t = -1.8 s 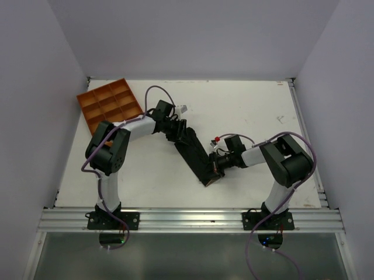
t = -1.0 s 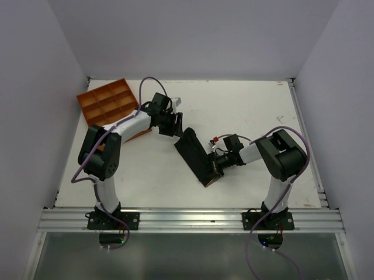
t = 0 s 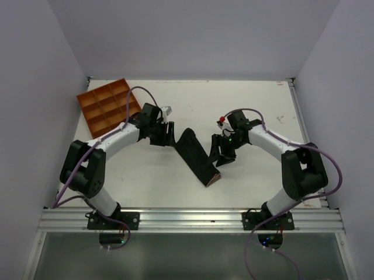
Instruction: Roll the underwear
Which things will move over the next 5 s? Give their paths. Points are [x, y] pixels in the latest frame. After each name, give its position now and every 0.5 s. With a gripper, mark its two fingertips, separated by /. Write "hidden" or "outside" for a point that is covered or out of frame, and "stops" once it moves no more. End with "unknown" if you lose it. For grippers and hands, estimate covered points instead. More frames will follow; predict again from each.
black underwear: [198, 157] [198, 157] [198, 157] [198, 157] [198, 157] [194, 159] [188, 159] [187, 158] [186, 157] [185, 156] [185, 155]
robot's left gripper: [165, 145]/[175, 145] [174, 143]/[183, 144] [186, 124]/[196, 124] [169, 139]/[180, 139] [165, 141]/[174, 140] [165, 166]/[174, 163] [166, 174]/[174, 169] [173, 180]/[181, 176] [176, 185]/[184, 180] [177, 185]/[184, 179] [179, 181]/[185, 173]
robot's right gripper: [208, 163]/[216, 165] [222, 158]/[231, 160] [225, 168]/[234, 169] [213, 169]/[224, 171] [214, 177]/[220, 178] [207, 180]/[212, 182] [198, 182]/[202, 184] [196, 182]/[199, 183] [195, 181]/[196, 182] [191, 177]/[192, 178] [188, 175]/[189, 175]

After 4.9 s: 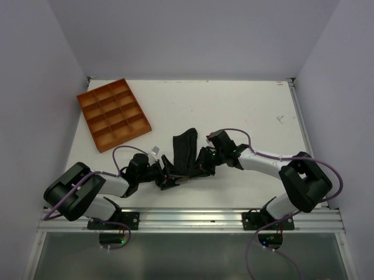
black underwear: [185, 155] [185, 154] [185, 154] [185, 154] [185, 155] [185, 156] [186, 160] [186, 164] stops
robot's left gripper: [179, 182]/[185, 174] [180, 179]/[184, 171] [179, 176]/[183, 169] [179, 177]/[182, 170] [179, 175]/[182, 171] [181, 173]/[182, 172] [180, 181]/[181, 180] stops
robot's right gripper: [188, 175]/[189, 176] [187, 173]/[188, 174] [186, 174]/[187, 175] [185, 172]/[186, 173] [186, 174]/[187, 175] [187, 174]/[188, 176] [192, 173]/[200, 171] [185, 189]/[191, 178] [184, 189]/[187, 177] [183, 189]/[184, 176] [183, 184]/[184, 180]

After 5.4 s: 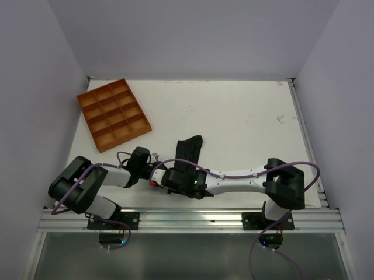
robot's left gripper: [179, 182]/[181, 179] [177, 178]/[181, 172] [163, 175]/[169, 168] [158, 155]/[161, 154] [159, 156]/[162, 156] [163, 155]/[168, 157] [169, 162]/[174, 165] [173, 162]/[178, 166] [177, 167]/[177, 167] stops
robot's right gripper: [183, 183]/[183, 182] [187, 186]/[187, 186] [187, 188]/[187, 188] [184, 182]/[185, 182] [185, 173]/[186, 173] [183, 172]/[184, 172] [183, 172]/[183, 172] [183, 172]/[183, 172] [183, 172]/[183, 172] [184, 166]/[186, 166] [182, 150]/[186, 150]

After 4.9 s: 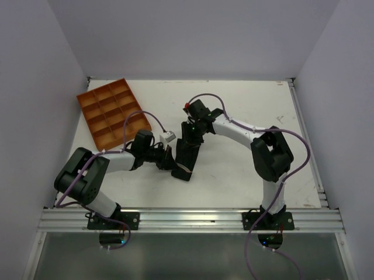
black underwear: [186, 158] [187, 158] [189, 156] [189, 156] [190, 155] stops
robot's right gripper: [182, 149]/[185, 149] [191, 153]/[194, 153] [192, 152]/[196, 152] [197, 150]/[204, 148] [183, 168]/[190, 157] [180, 177]/[181, 164] [184, 177]/[184, 163] [186, 174]/[186, 160] [187, 173]/[188, 160] [190, 173]/[192, 160] [191, 172]/[192, 168]

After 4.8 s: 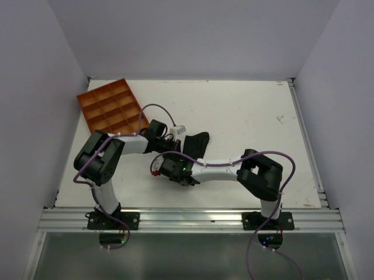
black underwear: [193, 153] [192, 154] [191, 156] [190, 160] [188, 164] [188, 165] [191, 169] [192, 170] stops
robot's left gripper: [184, 164]/[184, 164] [182, 162]/[184, 163] [165, 147]/[170, 148] [151, 137]/[157, 137] [148, 138]/[154, 139] [149, 128]/[154, 130] [166, 146]/[168, 152] [167, 150]/[169, 157] [180, 166]/[178, 173] [182, 171]/[179, 178] [186, 177]/[185, 178]
robot's right gripper: [191, 173]/[192, 165] [191, 173]/[192, 169] [192, 175]/[193, 171] [185, 178]/[186, 175] [180, 181]/[182, 179] [180, 182]/[181, 181] [183, 186]/[185, 185] [185, 187]/[186, 187] stops

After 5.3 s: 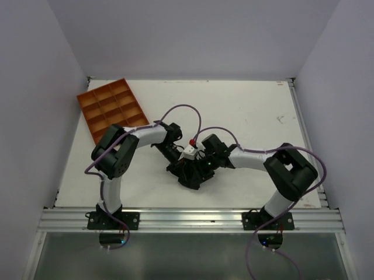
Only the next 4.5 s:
robot's left gripper: [187, 180]/[187, 181] [193, 181]/[192, 181] [194, 180]/[193, 180] [194, 180]/[194, 180] [194, 180]/[194, 180] [194, 180]/[194, 180] [190, 177]/[190, 178] [178, 156]/[179, 158] [152, 128]/[157, 132] [161, 110]/[165, 113]
robot's right gripper: [190, 186]/[195, 184] [200, 183]/[207, 180] [211, 174]/[221, 170] [193, 184]/[199, 171] [197, 189]/[199, 175] [198, 188]/[199, 177] [195, 185]/[196, 182] [191, 186]/[192, 183] [186, 184]/[188, 182] [185, 184]/[186, 182]

